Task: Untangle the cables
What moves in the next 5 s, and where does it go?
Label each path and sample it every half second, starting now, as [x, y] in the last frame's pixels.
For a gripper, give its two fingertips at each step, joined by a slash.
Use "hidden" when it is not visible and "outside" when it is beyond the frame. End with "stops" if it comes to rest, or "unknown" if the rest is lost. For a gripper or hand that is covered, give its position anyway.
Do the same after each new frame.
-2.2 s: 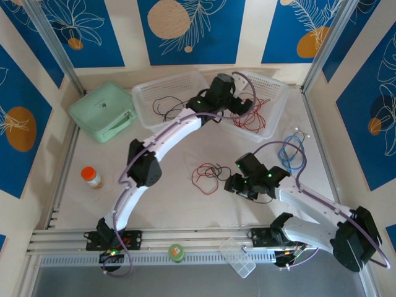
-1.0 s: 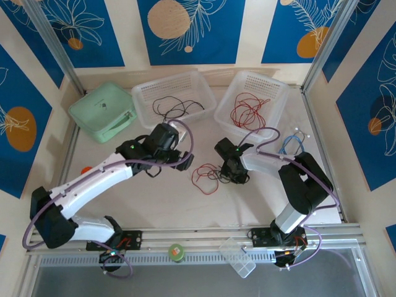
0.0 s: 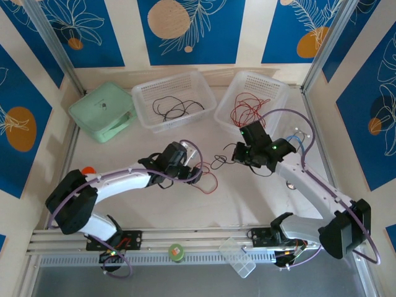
black cable: [222, 158] [222, 157] [222, 156] [220, 154] [215, 152] [212, 155] [208, 144] [186, 105] [181, 102] [183, 107] [183, 107]
robot's left gripper: [184, 164]/[199, 173] [195, 165]/[207, 183] [204, 153]/[216, 169] [211, 148]/[212, 149] [196, 151]/[196, 152] [183, 146]/[184, 147] [151, 126]/[157, 128] [143, 128]/[160, 133] [143, 138]/[165, 146] [159, 144]/[179, 154] [180, 160]/[193, 168]
robot's right gripper: [239, 156]/[239, 156] [241, 151]/[241, 151] [238, 153]/[238, 153] [237, 154]/[237, 154] [241, 152]/[241, 152] [233, 161]/[233, 161] [228, 144]/[228, 144] [206, 92]/[206, 92] [196, 92]/[196, 92] [192, 89]/[199, 92] [222, 96]/[230, 98]

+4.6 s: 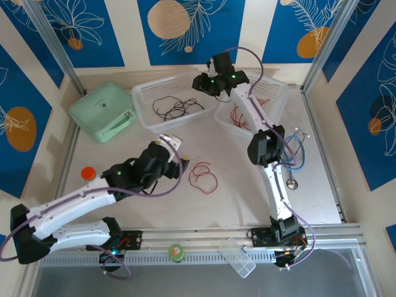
red cable: [204, 178] [204, 178] [204, 178] [206, 176] [214, 147] [230, 102] [241, 97] [245, 113] [242, 115] stops
robot's left gripper: [164, 146]/[184, 157] [182, 165]/[194, 172] [192, 172]/[198, 176] [194, 172]/[195, 172] [200, 146]/[201, 146] [218, 97]/[218, 97] [236, 86]/[237, 86] [234, 103]/[243, 107] [200, 75]/[223, 89] [118, 147]/[141, 150] [109, 148]/[131, 147]
robot's right gripper: [194, 87]/[201, 89] [229, 105]/[237, 107] [243, 136]/[250, 139] [245, 140]/[252, 142] [254, 144]/[261, 147] [259, 151]/[265, 155] [257, 163]/[263, 167] [258, 165]/[264, 169] [267, 149]/[275, 154] [259, 144]/[270, 145] [251, 144]/[261, 143]

